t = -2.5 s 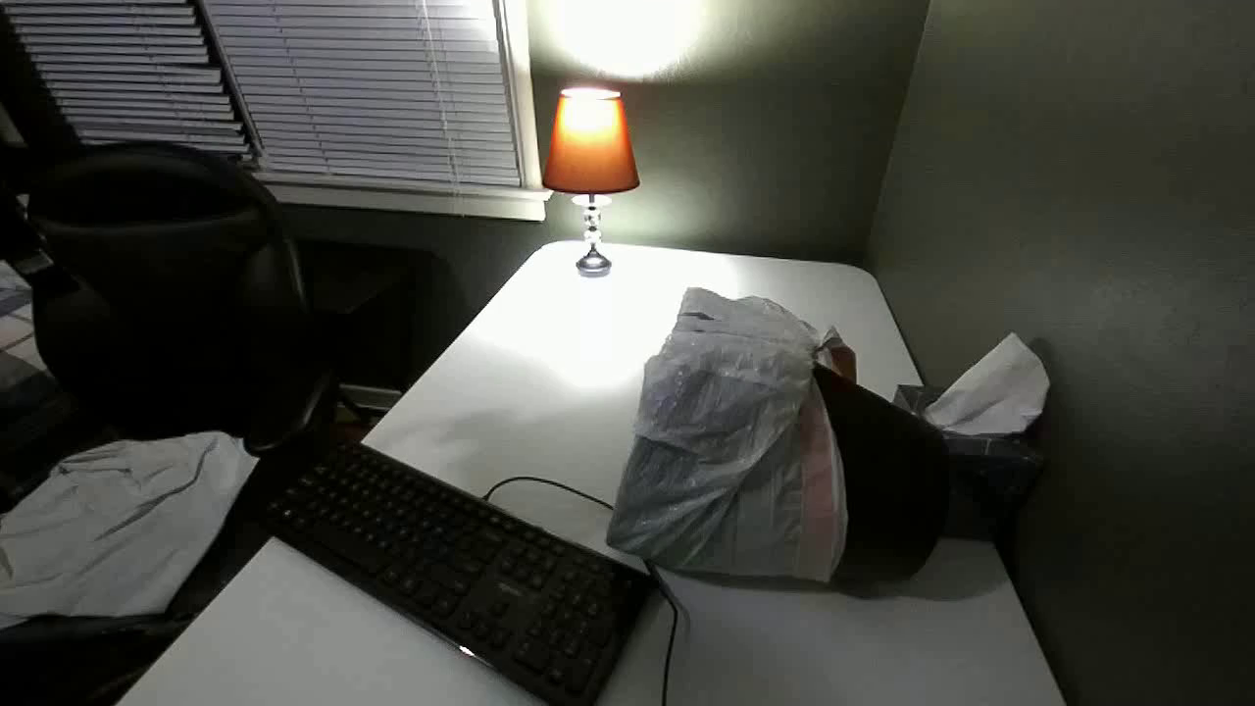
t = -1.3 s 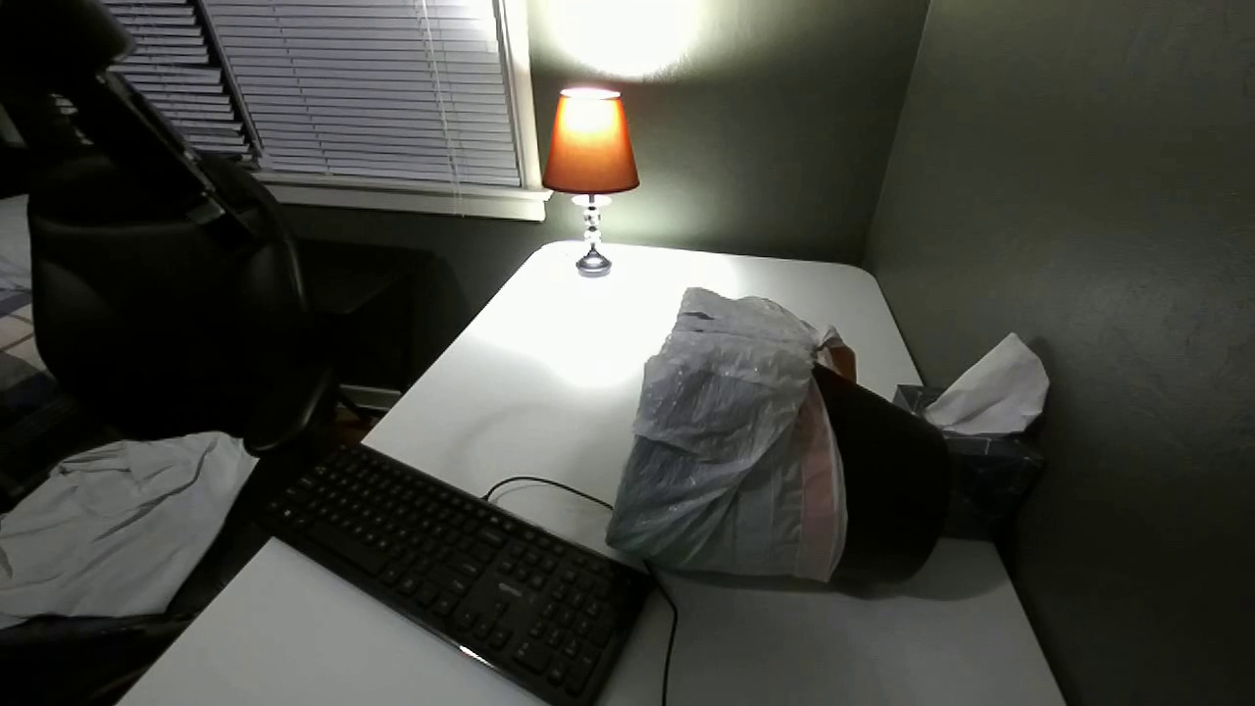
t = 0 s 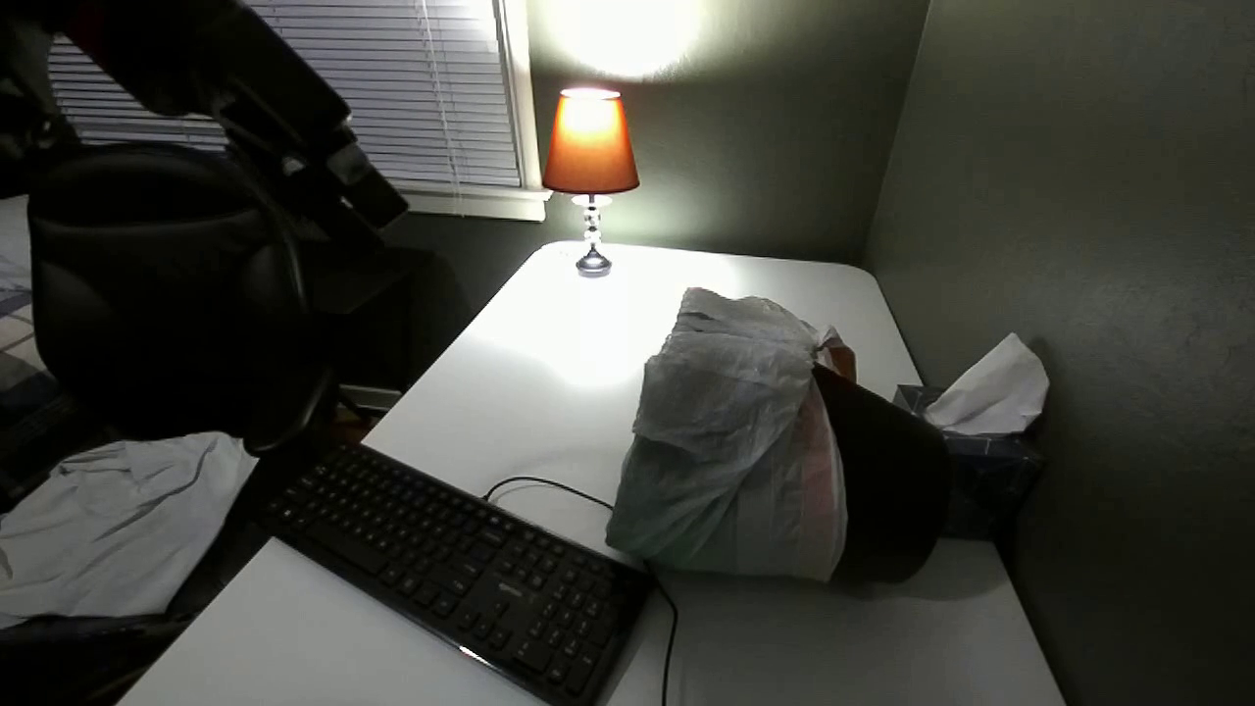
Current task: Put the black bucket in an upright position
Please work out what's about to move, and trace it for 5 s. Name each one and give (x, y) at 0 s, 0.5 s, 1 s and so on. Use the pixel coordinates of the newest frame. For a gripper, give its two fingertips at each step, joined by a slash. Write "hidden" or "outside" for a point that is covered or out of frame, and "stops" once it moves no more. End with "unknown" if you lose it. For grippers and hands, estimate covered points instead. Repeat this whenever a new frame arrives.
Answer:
gripper: (400, 218)/(378, 254) (517, 174)/(491, 260) (621, 240)/(582, 304) (653, 301)/(613, 341) (655, 335)/(619, 364) (675, 344)/(640, 369) (674, 345)/(640, 369) (674, 368)/(645, 382) (701, 379)/(678, 388) (711, 389)/(705, 391) (710, 389)/(709, 389)

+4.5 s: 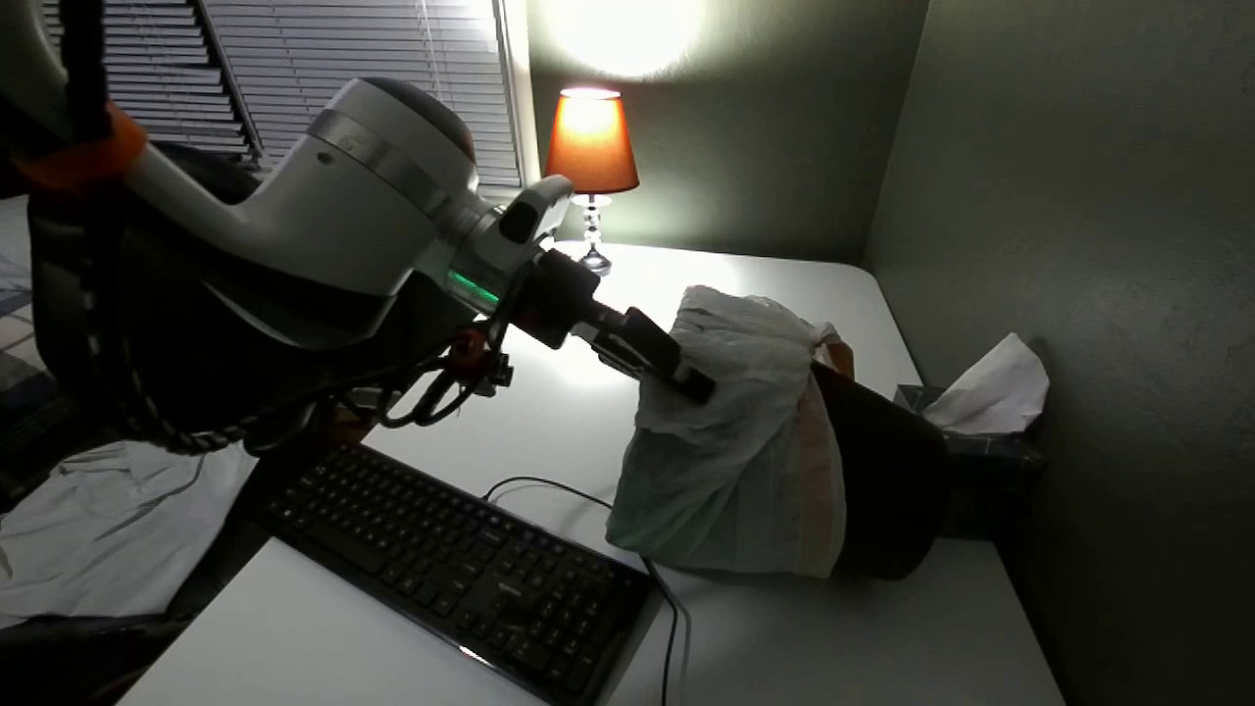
black bucket with white plastic liner: (769, 447) (768, 439) (759, 429) (743, 394) (704, 369) (673, 341) (646, 337) (649, 335) (657, 341) (663, 353) (669, 365)
gripper: (710, 389)/(703, 392) (711, 389)/(709, 389) (702, 378)/(701, 378) (697, 342)/(696, 342) (675, 331)/(674, 330) (658, 316)/(656, 314) (634, 330)/(633, 326) (644, 338)/(643, 334) (664, 353)/(663, 349) (685, 366)/(684, 362) (691, 383)/(690, 379)

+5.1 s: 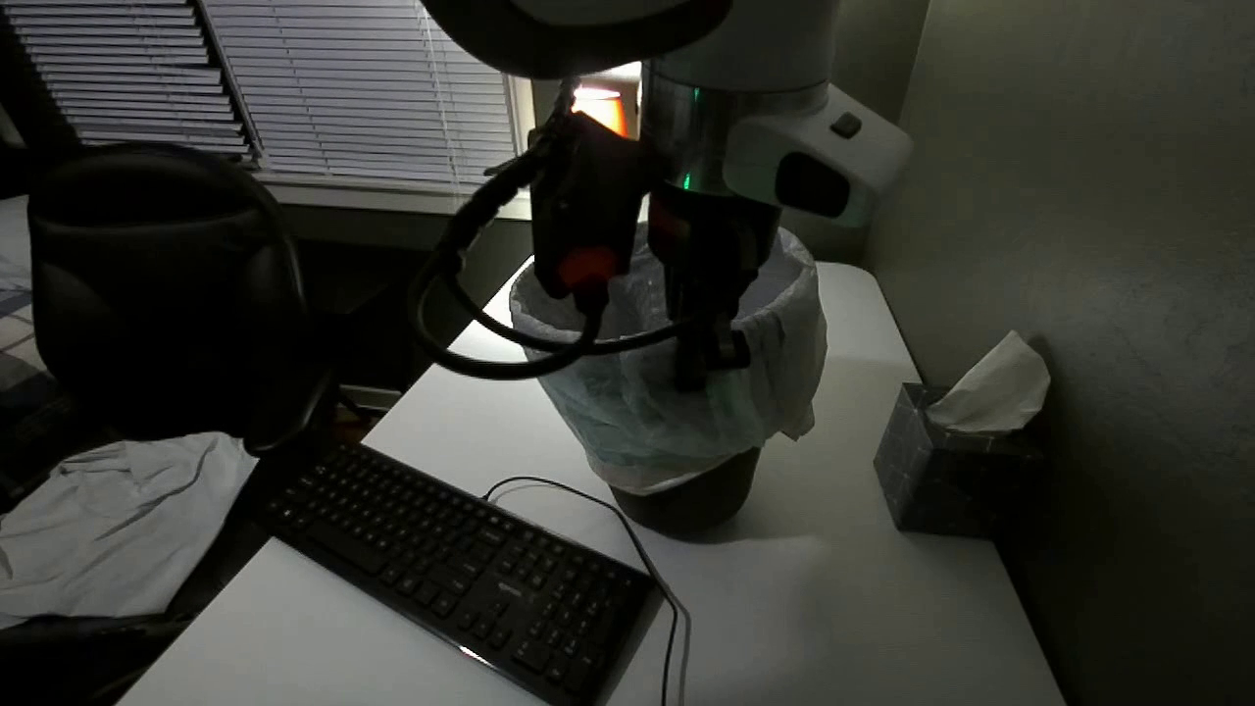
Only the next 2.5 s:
gripper: (691, 390)/(690, 386) (691, 403)/(690, 399) (719, 400)/(699, 352) (756, 355)/(708, 278) (802, 265)/(727, 221) (755, 191)/(688, 172)

